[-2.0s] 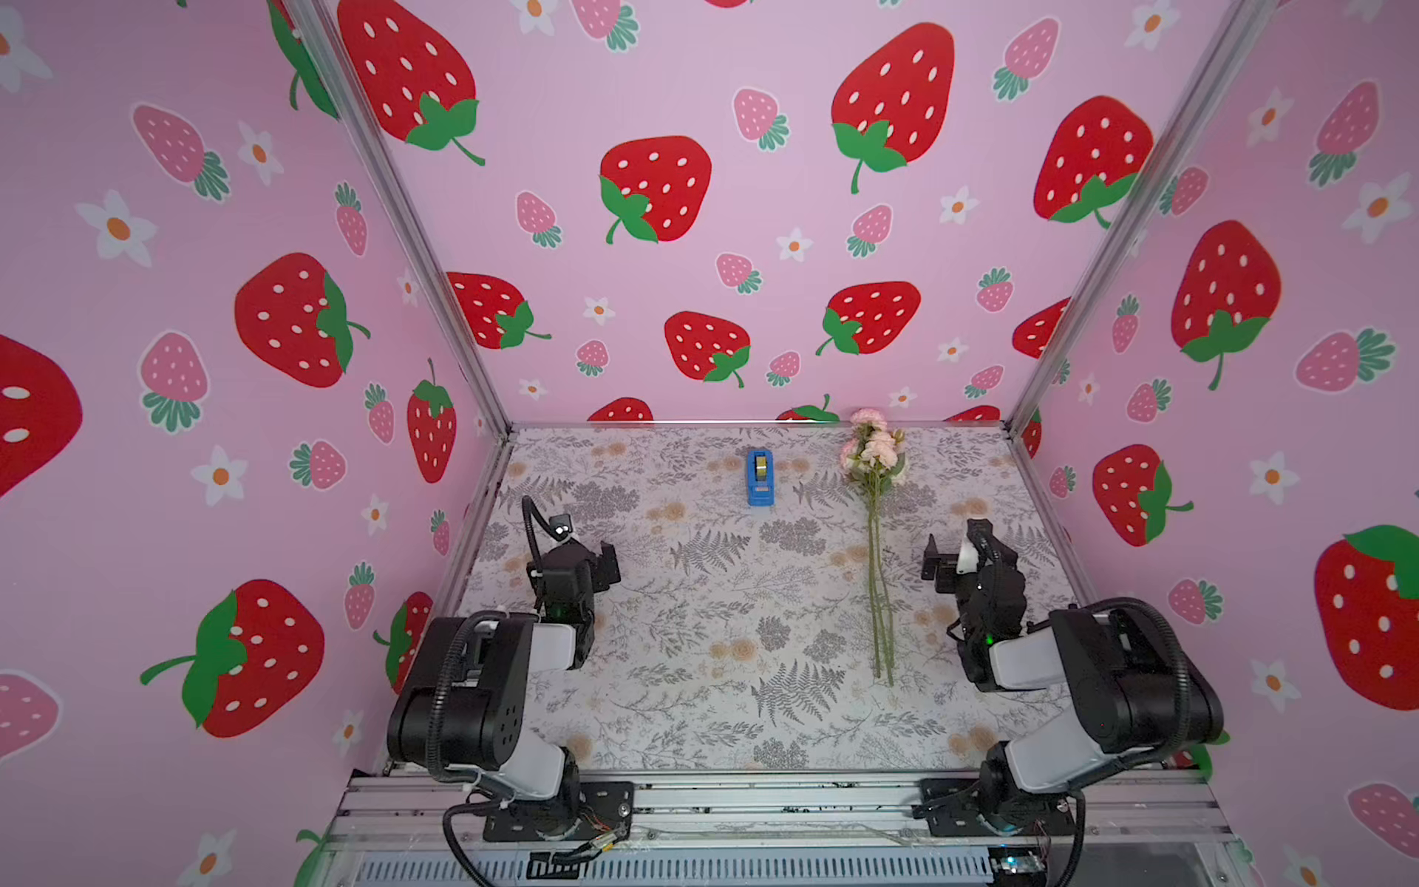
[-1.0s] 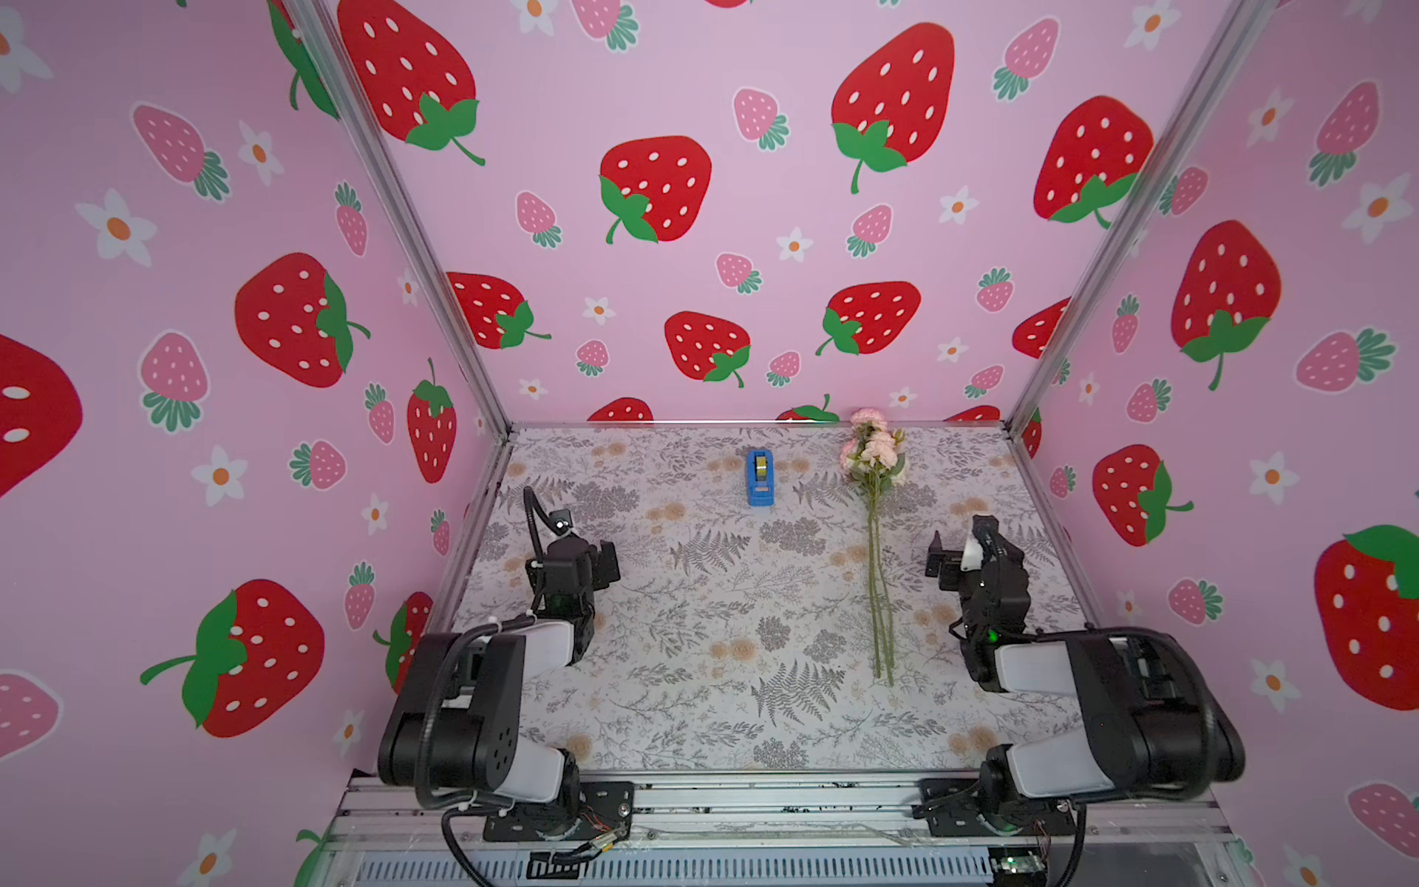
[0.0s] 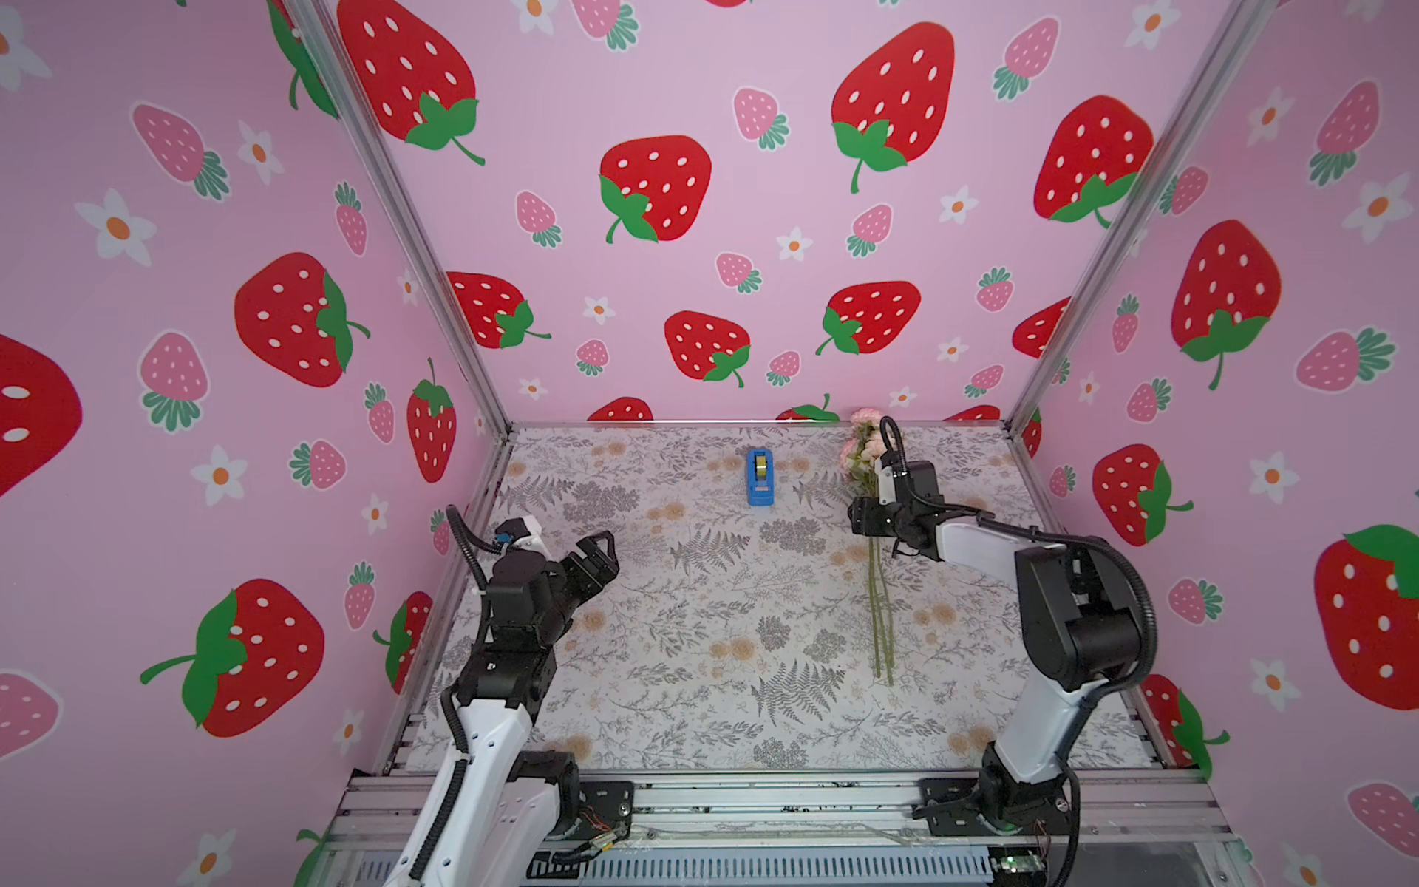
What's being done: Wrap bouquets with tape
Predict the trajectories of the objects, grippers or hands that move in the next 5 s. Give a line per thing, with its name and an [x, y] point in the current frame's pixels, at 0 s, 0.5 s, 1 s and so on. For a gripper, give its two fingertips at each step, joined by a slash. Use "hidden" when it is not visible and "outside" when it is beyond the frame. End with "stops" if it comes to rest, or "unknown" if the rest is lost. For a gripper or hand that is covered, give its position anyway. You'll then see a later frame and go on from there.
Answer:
pink flower bouquet: [876, 523] [874, 523] [804, 491] [745, 509] [736, 530] stops
robot's left gripper: [572, 563]/[609, 536] [570, 575]/[606, 547] [592, 543]/[626, 521] [581, 532]/[624, 528] [584, 534]/[625, 531] [591, 536]/[630, 532] [593, 537]/[631, 532] [615, 548]/[650, 547] [630, 553]/[666, 558] stops
robot's right gripper: [852, 511]/[882, 513] [860, 526]/[867, 526] [837, 464]/[839, 463] [752, 524]/[752, 522] [745, 525]/[745, 524] [750, 530]/[747, 514] [766, 513]/[777, 463] [788, 429]/[801, 425] [767, 477]/[775, 480] [763, 477]/[770, 480] [757, 477]/[761, 480]

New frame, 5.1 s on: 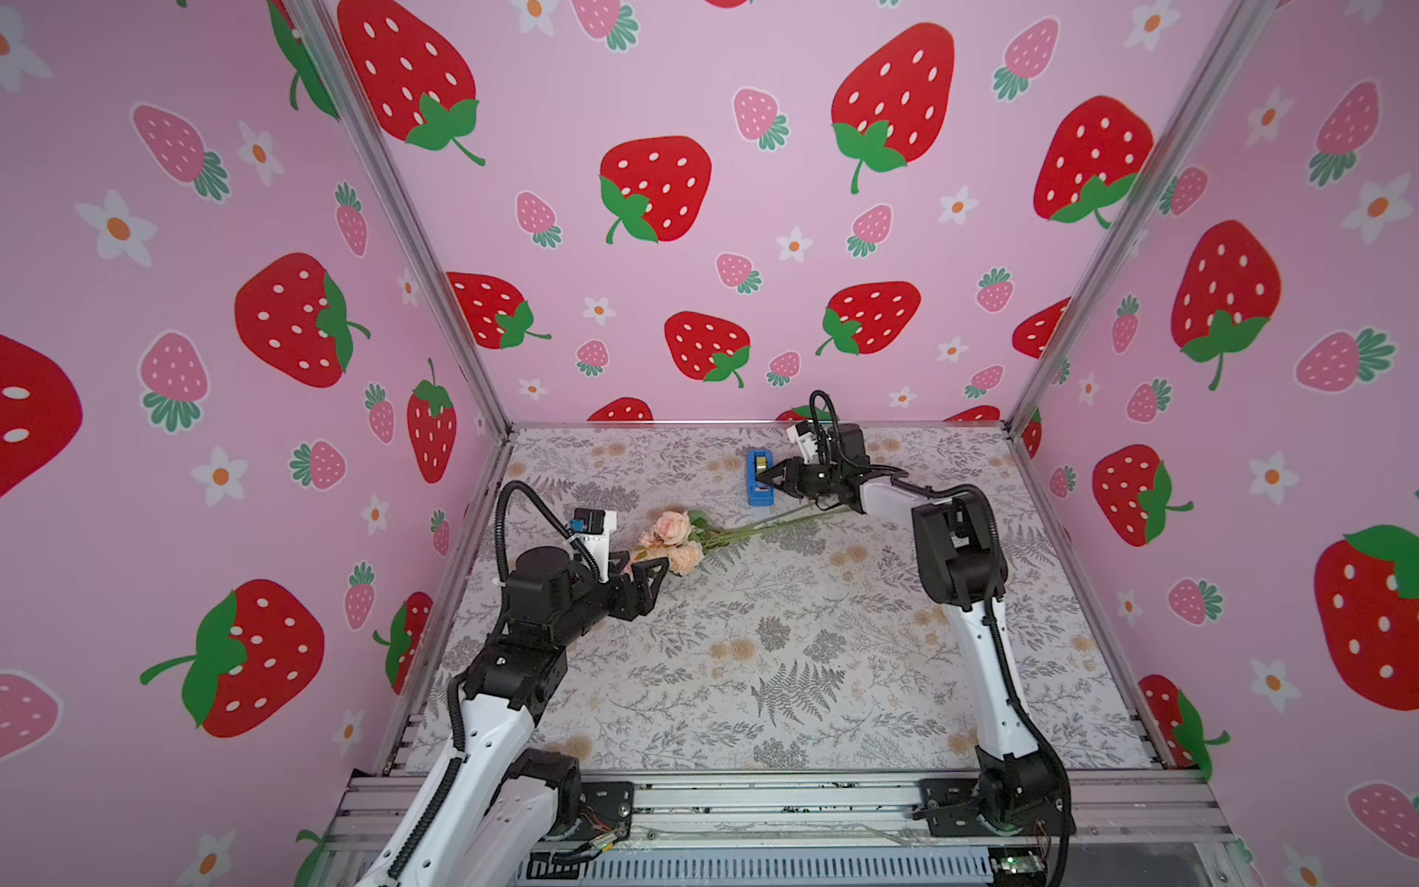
robot's left gripper: [630, 556]/[667, 562] [629, 555]/[667, 562] [629, 555]/[666, 562] [627, 555]/[665, 562] [626, 554]/[664, 561] [631, 554]/[668, 563] [660, 549]/[694, 573] [670, 527]/[701, 556] stops

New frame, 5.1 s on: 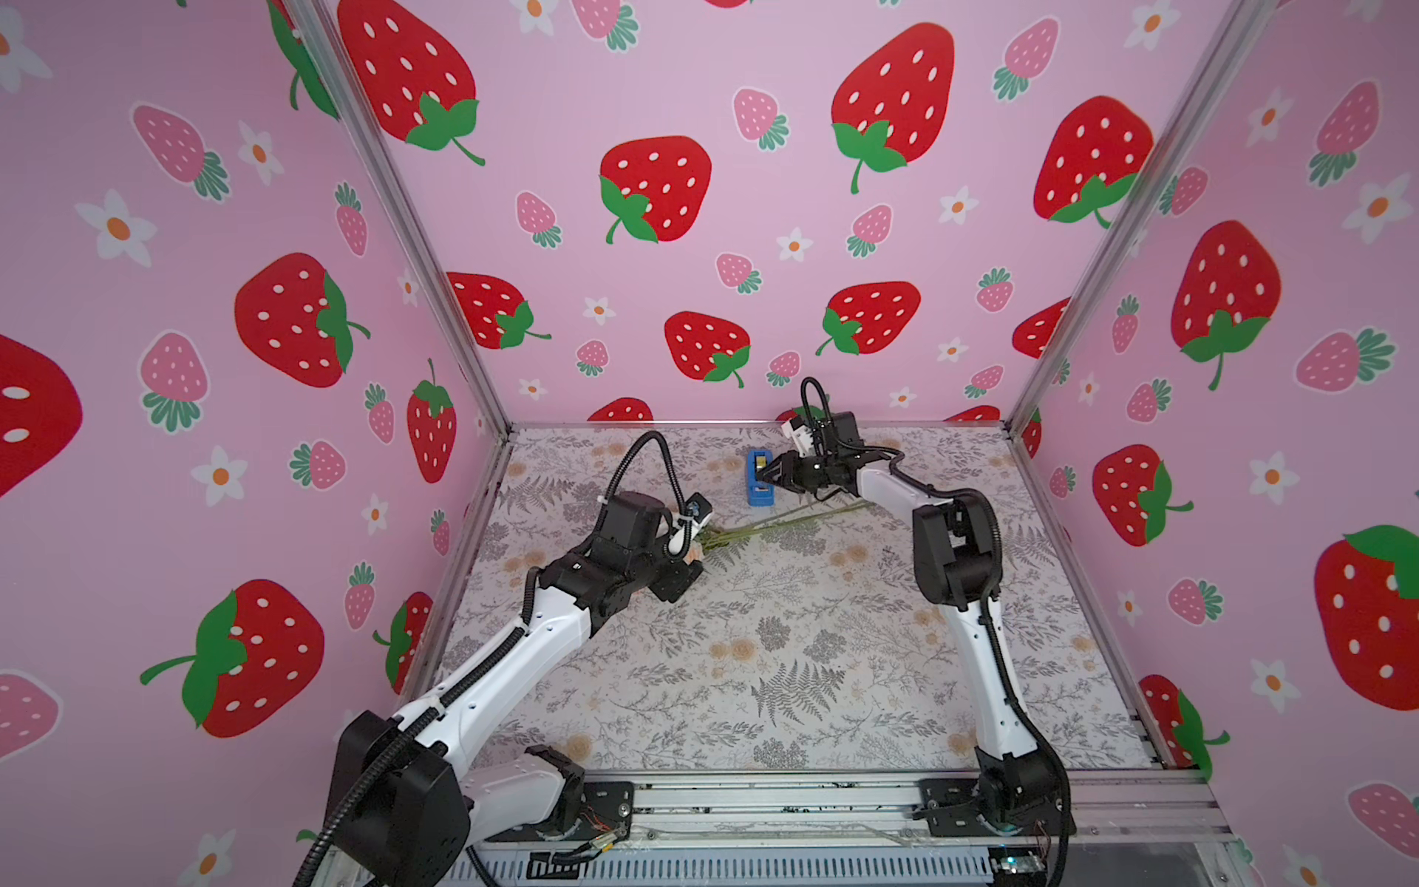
robot's left gripper: [668, 534]/[699, 566] [668, 532]/[699, 564] [668, 532]/[698, 563] [673, 534]/[700, 566] [707, 518]/[721, 549] [726, 527]/[730, 557] [725, 523]/[730, 552] stops

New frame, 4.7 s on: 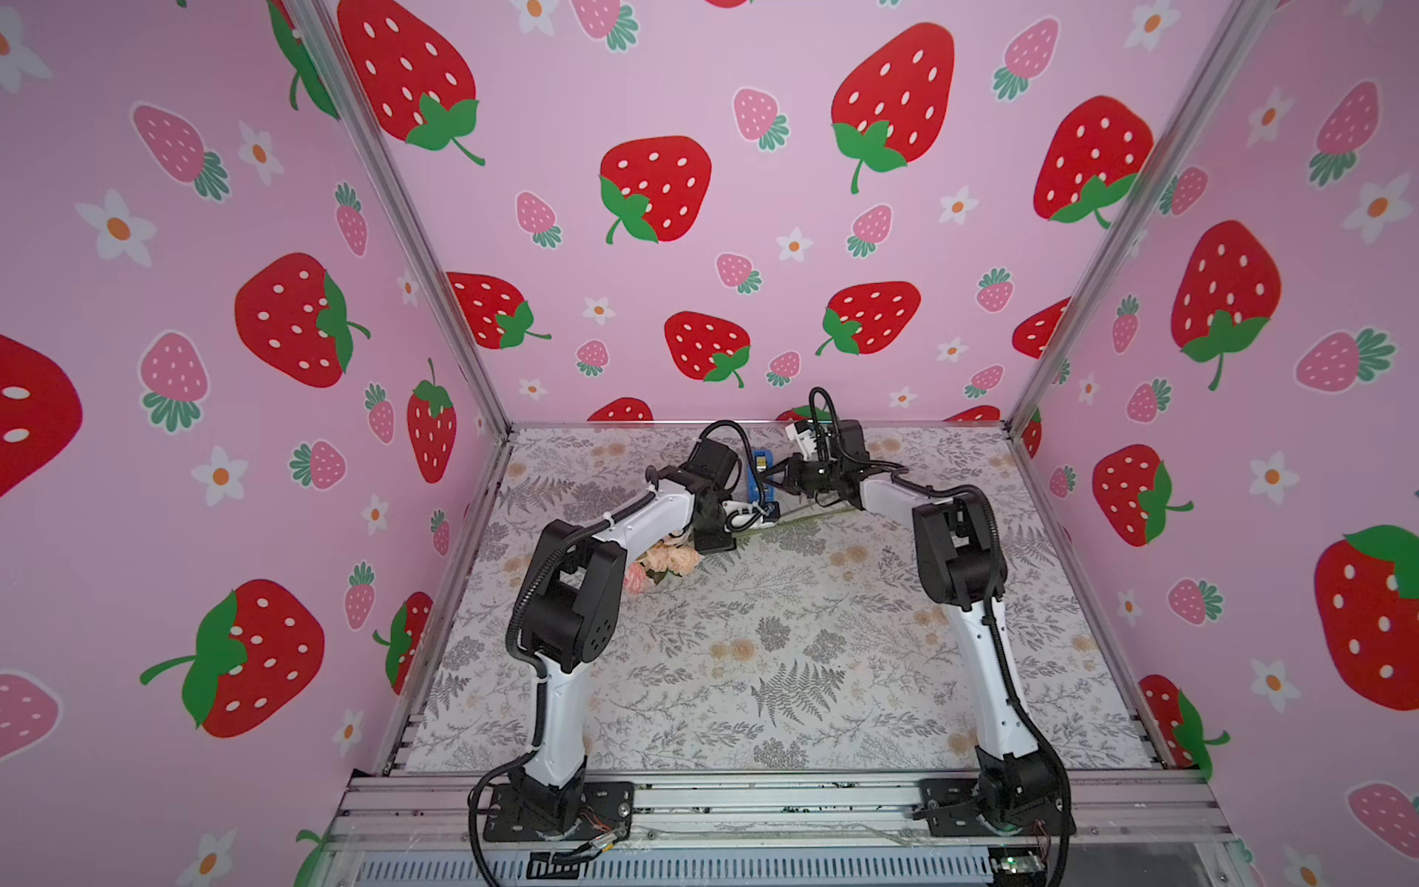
pink flower bouquet: [734, 532] [734, 532] [734, 532] [734, 531] [733, 526] [732, 514] [732, 508] [733, 504] stops
robot's left gripper: [728, 521]/[730, 549] [735, 518]/[735, 545] [734, 520]/[734, 547] [737, 526]/[736, 550] [737, 530]/[735, 545] [738, 521]/[737, 528] [740, 512]/[740, 516] [743, 509]/[743, 513] stops
robot's right gripper: [757, 477]/[757, 477] [758, 482]/[758, 482] [759, 476]/[759, 476] [762, 486]/[762, 486] [765, 492]/[765, 492] [768, 503]/[768, 503] [770, 512]/[770, 512] [764, 527]/[764, 527] [765, 533]/[765, 533] [766, 521]/[774, 522] [794, 541]/[813, 530]

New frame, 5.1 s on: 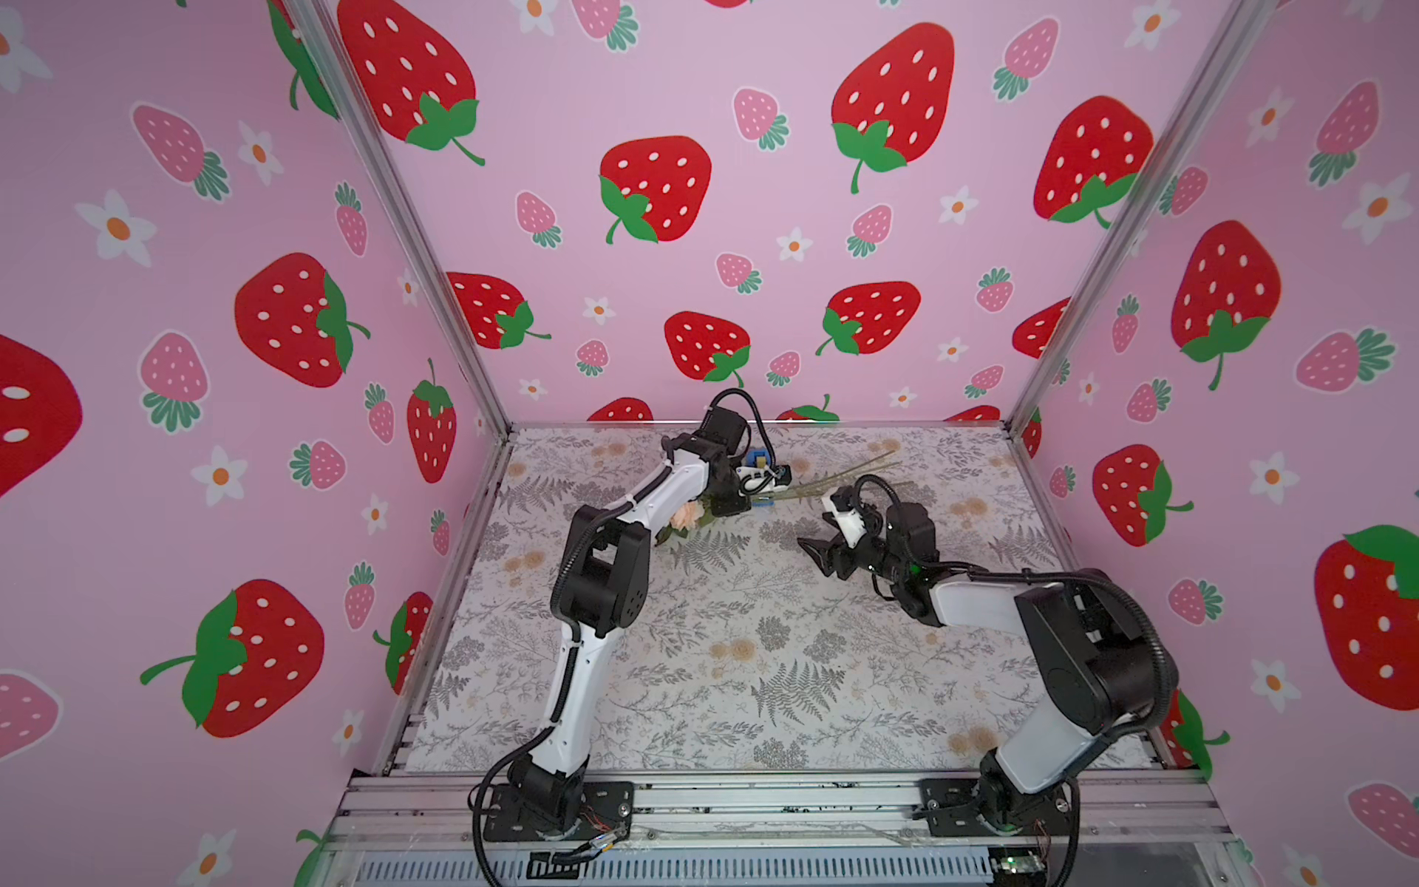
robot's right gripper: [798, 540]/[821, 518] [810, 493]/[816, 456] [810, 511]/[806, 478] [815, 484]/[814, 480] [816, 492]/[816, 490] [810, 491]/[810, 489] [807, 498]/[807, 496] stops

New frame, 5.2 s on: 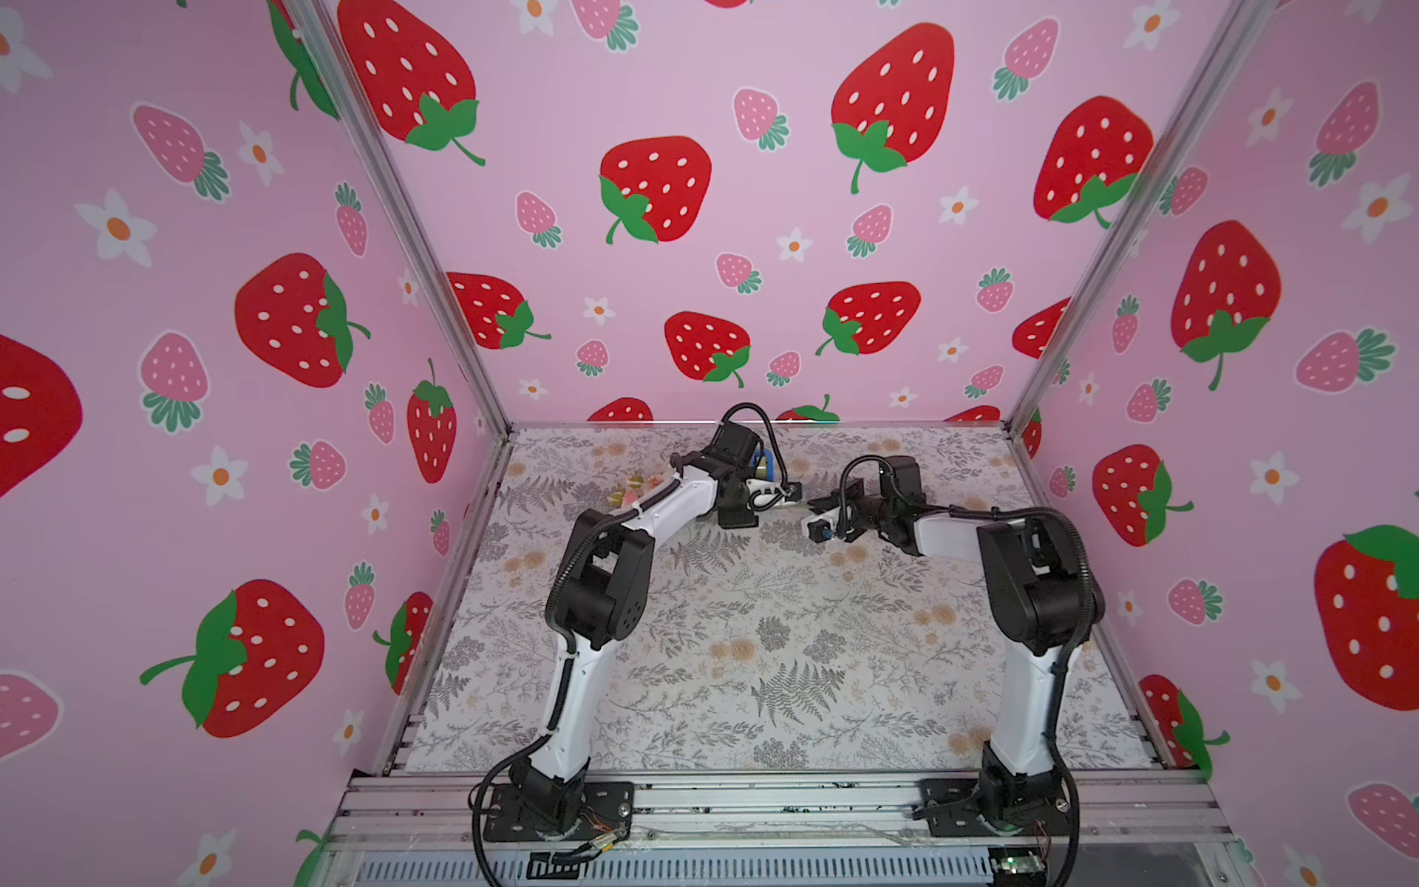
pink flower bouquet: [727, 499] [730, 497] [727, 495] [729, 491] [732, 486] [738, 475] [743, 466] [741, 468] [736, 473] [738, 487] [739, 501]
robot's left gripper: [751, 492]/[752, 522] [740, 484]/[741, 511] [740, 501]/[740, 508] [739, 493]/[739, 498] [742, 484]/[742, 488] [748, 464]/[747, 468] [752, 452]/[751, 456] [751, 457]/[750, 460] [748, 457]/[746, 460] [748, 476]/[746, 502] [734, 468]/[737, 500]
robot's right gripper: [807, 506]/[807, 504] [806, 500]/[806, 498] [805, 494]/[805, 492] [810, 517]/[808, 486] [819, 475]/[826, 433] [803, 465]/[811, 434] [796, 487]/[802, 458] [794, 489]/[799, 466] [791, 486]/[791, 485] [792, 501]/[792, 500] [792, 500]/[792, 498]

